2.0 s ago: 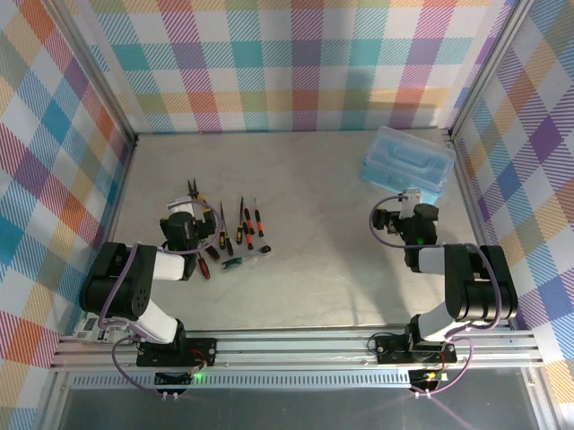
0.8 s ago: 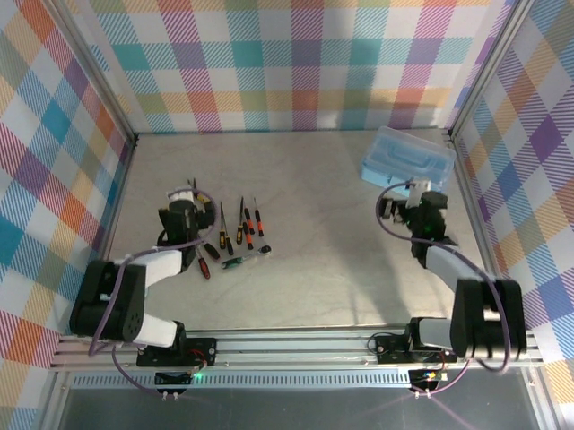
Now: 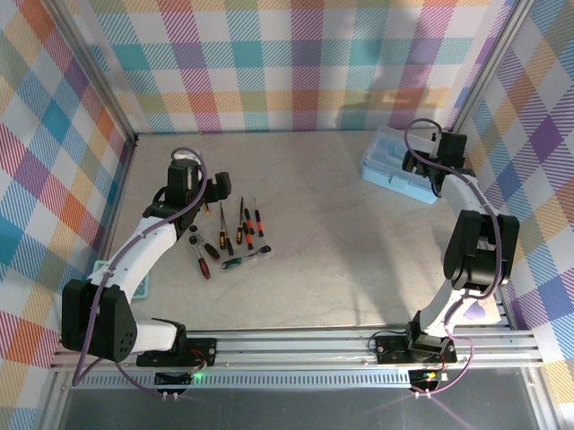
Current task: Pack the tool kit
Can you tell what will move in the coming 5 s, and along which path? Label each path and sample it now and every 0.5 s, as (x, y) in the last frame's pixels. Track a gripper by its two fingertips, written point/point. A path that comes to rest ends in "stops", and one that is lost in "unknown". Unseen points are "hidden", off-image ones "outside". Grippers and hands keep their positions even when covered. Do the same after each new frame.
blue toolbox with clear lid: (407, 165) (407, 165) (396, 169) (386, 174) (384, 174) (373, 181) (340, 208) (340, 208) (340, 208) (334, 209) (327, 211)
robot's left gripper: (190, 183)/(222, 178) (196, 187)/(228, 184) (206, 189)/(237, 187) (212, 188)/(243, 187) (226, 188)/(256, 188) (230, 189)/(260, 189) (247, 190)/(276, 193) (261, 200)/(287, 202) (265, 205)/(290, 207) stops
robot's right gripper: (412, 160)/(442, 167) (418, 163)/(449, 170) (407, 174)/(437, 182) (378, 187)/(409, 192) (391, 169)/(421, 170) (379, 174)/(406, 175) (350, 203)/(379, 204) (337, 195)/(361, 191) (340, 198)/(357, 195) (334, 200)/(357, 196) (337, 196)/(344, 196)

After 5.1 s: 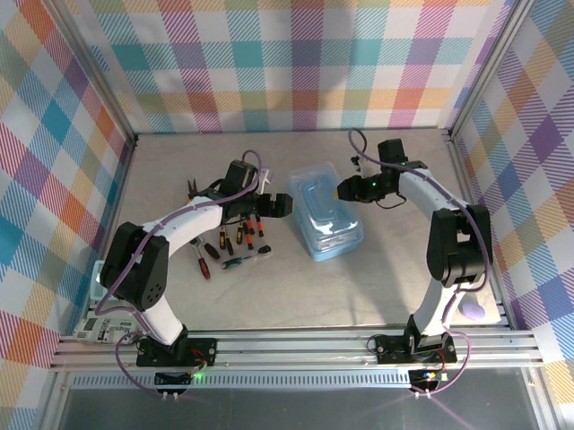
blue toolbox with clear lid: (326, 211) (326, 211) (326, 211) (326, 209) (325, 206) (328, 204) stops
robot's left gripper: (265, 204)/(290, 206) (265, 204)/(290, 206) (264, 204)/(290, 206) (264, 204)/(290, 206) (264, 202)/(289, 203) (264, 200)/(289, 202) (264, 197)/(290, 199) (284, 181)/(306, 174) (315, 188)/(335, 178) (310, 194)/(332, 183) (317, 187)/(338, 175)
robot's right gripper: (336, 197)/(343, 198) (327, 200)/(350, 198) (323, 203)/(345, 196) (330, 198)/(347, 195) (338, 199)/(345, 206) (344, 196)/(352, 208) (352, 191)/(366, 203) (349, 183)/(366, 189) (345, 187)/(355, 190) (342, 187)/(349, 189) (342, 186)/(346, 187)

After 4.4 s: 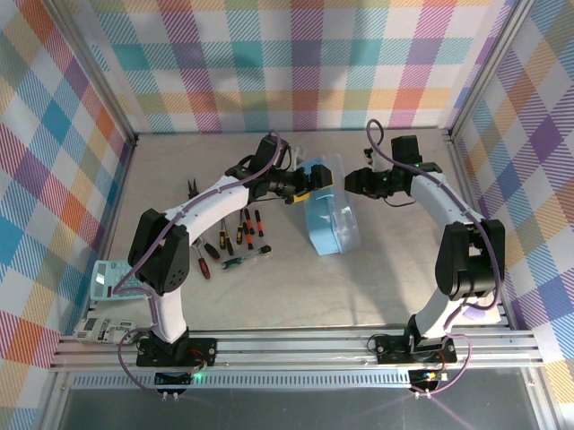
blue toolbox with clear lid: (329, 204) (330, 201) (332, 199) (329, 198) (333, 198) (339, 199) (342, 204) (342, 204) (341, 203) (336, 203) (331, 202)
robot's left gripper: (310, 194)/(332, 183) (315, 189)/(336, 177) (319, 185)/(339, 172) (327, 178)/(340, 165) (313, 180)/(323, 170) (302, 206)/(315, 193) (285, 201)/(304, 190) (268, 196)/(293, 190) (268, 197)/(293, 191) (274, 190)/(298, 185) (303, 182)/(323, 175)
robot's right gripper: (342, 187)/(350, 190) (342, 186)/(347, 188) (342, 184)/(346, 185) (343, 182)/(347, 183) (331, 180)/(334, 181) (323, 185)/(328, 186) (334, 183)/(362, 180) (341, 197)/(370, 194) (342, 197)/(361, 196) (343, 195)/(357, 199) (346, 191)/(355, 197)

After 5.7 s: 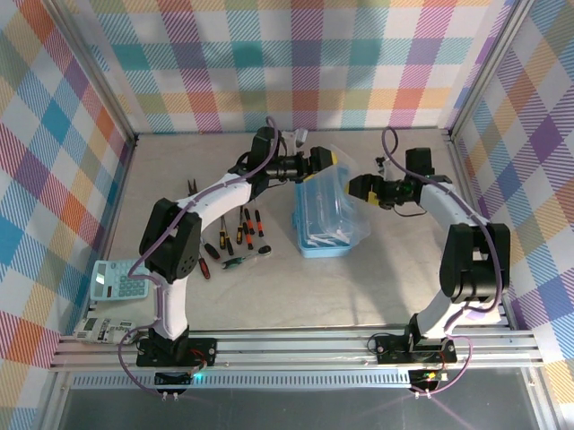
blue toolbox with clear lid: (330, 202) (333, 202) (334, 203) (338, 205) (341, 206) (346, 207) (350, 206) (352, 207) stops
robot's left gripper: (321, 171)/(337, 162) (337, 161)/(351, 152) (345, 158)/(360, 150) (343, 163)/(360, 156) (286, 153)/(309, 148) (269, 201)/(295, 198) (265, 204)/(292, 202) (247, 205)/(276, 203) (190, 205)/(219, 196) (177, 221)/(196, 215) (184, 216)/(192, 213)
robot's right gripper: (346, 191)/(362, 198) (358, 180)/(385, 180) (343, 194)/(373, 186) (346, 195)/(375, 188) (351, 200)/(377, 194) (364, 197)/(392, 195) (370, 198)/(399, 200) (378, 195)/(408, 197) (377, 189)/(406, 190) (359, 188)/(387, 188) (354, 182)/(381, 182)

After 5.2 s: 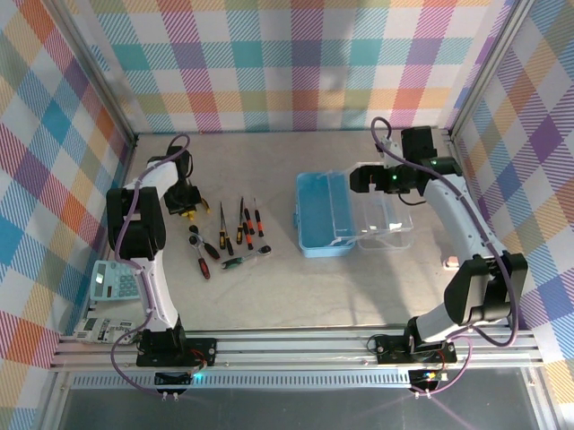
yellow-handled pliers: (196, 199) (196, 200) (197, 172) (274, 164) (297, 165) (295, 166) (297, 164) (309, 177) (311, 190) (313, 201) (316, 210)
robot's left gripper: (188, 214)/(189, 214) (188, 214)/(188, 214) (193, 190)/(193, 190) (267, 181)/(267, 181) (290, 183)/(291, 183) (290, 184)/(290, 184) (292, 184)/(293, 184) (255, 179)/(280, 177) (209, 213)/(241, 207) (202, 222)/(234, 216) (199, 221)/(232, 215)
robot's right gripper: (354, 183)/(381, 183) (368, 190)/(399, 189) (363, 192)/(394, 190) (319, 180)/(337, 177) (305, 178)/(315, 177) (299, 179)/(308, 179) (299, 179)/(300, 179) (315, 192)/(317, 192) (321, 207)/(323, 206) (314, 213)/(316, 213) (300, 210)/(317, 209)

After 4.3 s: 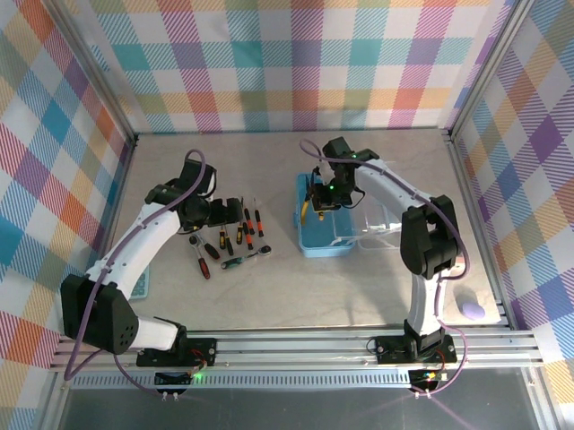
yellow-handled pliers: (312, 198) (315, 207) (317, 213) hidden hidden hidden hidden hidden hidden hidden hidden
red-handled ratchet wrench: (200, 257) (200, 257) (200, 257) (200, 257) (200, 257) (200, 257) (198, 253) (211, 242) (251, 229) (278, 221) (285, 219)
robot's left gripper: (202, 221)/(234, 215) (202, 221)/(234, 215) (189, 238)/(221, 230) (182, 257)/(201, 249) (185, 250)/(200, 244) (191, 246)/(198, 244) (190, 245)/(197, 242) (193, 223)/(199, 220) (260, 202)/(265, 200) (275, 201)/(280, 199) (275, 199)/(282, 196)
robot's right gripper: (316, 210)/(318, 210) (306, 209)/(316, 209) (288, 207)/(317, 200) (296, 235)/(323, 223) (295, 233)/(321, 221) (297, 232)/(324, 220) (299, 232)/(326, 220) (298, 231)/(324, 219) (279, 235)/(300, 223) (274, 232)/(288, 225) (281, 227)/(285, 226)

